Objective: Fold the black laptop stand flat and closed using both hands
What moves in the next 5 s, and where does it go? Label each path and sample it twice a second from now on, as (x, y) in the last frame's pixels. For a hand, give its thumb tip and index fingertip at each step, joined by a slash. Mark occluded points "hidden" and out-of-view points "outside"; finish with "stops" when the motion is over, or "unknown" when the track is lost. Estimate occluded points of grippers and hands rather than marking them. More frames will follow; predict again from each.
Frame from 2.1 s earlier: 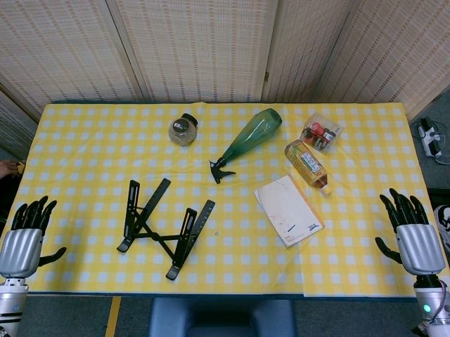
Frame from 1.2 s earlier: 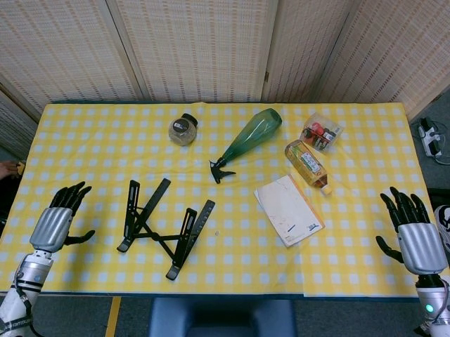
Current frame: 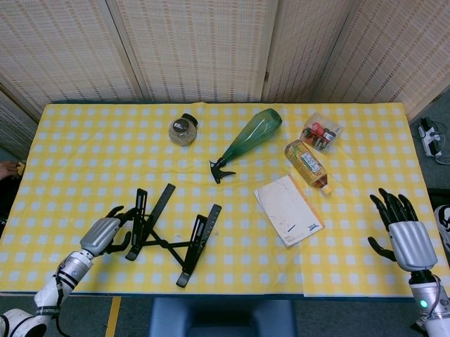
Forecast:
black laptop stand: (173, 234) (184, 242) (185, 244) (184, 245) (182, 246) (180, 247) (179, 249) (178, 251) stops
left robot hand: (129, 232)/(137, 211) (141, 241)/(151, 218) (143, 234)/(153, 225) (136, 230)/(147, 223) (131, 229)/(142, 225) (129, 228)/(141, 224) (128, 229)/(143, 208) (128, 231)/(141, 201) (129, 233)/(142, 203) (132, 235)/(146, 208) (138, 239)/(154, 224)
right robot hand: (368, 237)/(370, 195) (321, 247)/(310, 206) (284, 265)/(265, 223) (256, 279)/(235, 234) (228, 286)/(207, 243) (214, 289)/(194, 248) (203, 294)/(183, 255) (198, 302)/(177, 264) (201, 302)/(181, 267) (203, 304)/(183, 268) (206, 302)/(186, 260)

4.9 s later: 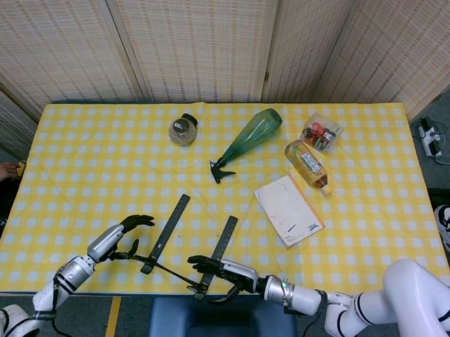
black laptop stand: (180, 253) (180, 253) (179, 252) (181, 246) (180, 245) (179, 243) (179, 244) (178, 247) stops
left robot hand: (138, 239)/(155, 224) (136, 238)/(153, 223) (135, 238)/(151, 230) (136, 239)/(153, 223) (135, 241)/(153, 225) (136, 244)/(153, 226) (135, 246)/(149, 224) (132, 249)/(145, 239) (132, 252)/(143, 243) (135, 264)/(143, 248) (141, 266)/(147, 255)
right robot hand: (208, 302)/(188, 260) (200, 302)/(181, 260) (187, 296)/(168, 254) (188, 283)/(174, 242) (198, 278)/(177, 237) (208, 274)/(182, 232) (210, 282)/(182, 245) (209, 294)/(177, 258) (207, 298)/(174, 263) stops

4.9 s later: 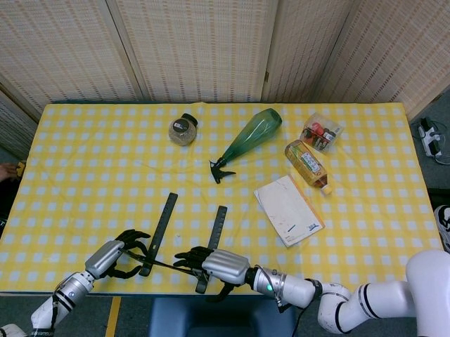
black laptop stand: (177, 248) (177, 248) (177, 249) (178, 249) (178, 249) (180, 245) (184, 242) stops
left robot hand: (141, 266)/(148, 255) (140, 264)/(145, 255) (140, 263)/(145, 256) (140, 264)/(148, 250) (132, 261)/(142, 231) (123, 249)/(130, 217) (123, 232)/(129, 197) (143, 225)/(156, 190) (157, 218)/(175, 184) (156, 215)/(174, 180) (161, 220)/(176, 185)
right robot hand: (206, 300)/(173, 265) (206, 299)/(173, 264) (206, 299)/(174, 265) (204, 297)/(173, 261) (199, 286)/(171, 246) (213, 263)/(189, 219) (238, 235)/(229, 193) (234, 247)/(219, 219) (229, 254)/(212, 237) (226, 258)/(210, 244) (225, 258)/(207, 245)

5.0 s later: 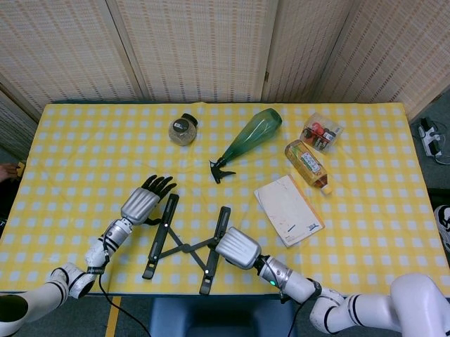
black laptop stand: (186, 244) (188, 246) (189, 246) (190, 246) (194, 247) (195, 248) (195, 248) (195, 248) (194, 247) (199, 244) (203, 241)
left robot hand: (161, 220)/(176, 185) (163, 222)/(177, 186) (164, 224)/(179, 187) (170, 227)/(185, 191) (179, 232)/(195, 196) (173, 228)/(186, 189) (164, 226)/(173, 185) (159, 225)/(167, 184) (156, 225)/(163, 183) (155, 224)/(161, 182) (151, 221)/(157, 178)
right robot hand: (225, 258)/(207, 245) (221, 258)/(206, 248) (217, 259)/(200, 246) (213, 257)/(194, 243) (210, 255)/(190, 239) (210, 256)/(180, 237) (209, 260)/(174, 244) (209, 260)/(174, 247) (207, 259)/(171, 245) (210, 254)/(177, 239) (216, 247)/(183, 229)

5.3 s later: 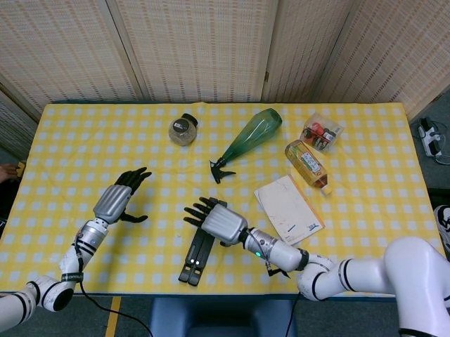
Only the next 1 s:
left robot hand: (148, 217)/(152, 173) (111, 210)/(106, 166) (76, 237)/(65, 193)
right robot hand: (221, 244)/(184, 219) (297, 225)/(279, 185) (362, 239)/(363, 192)

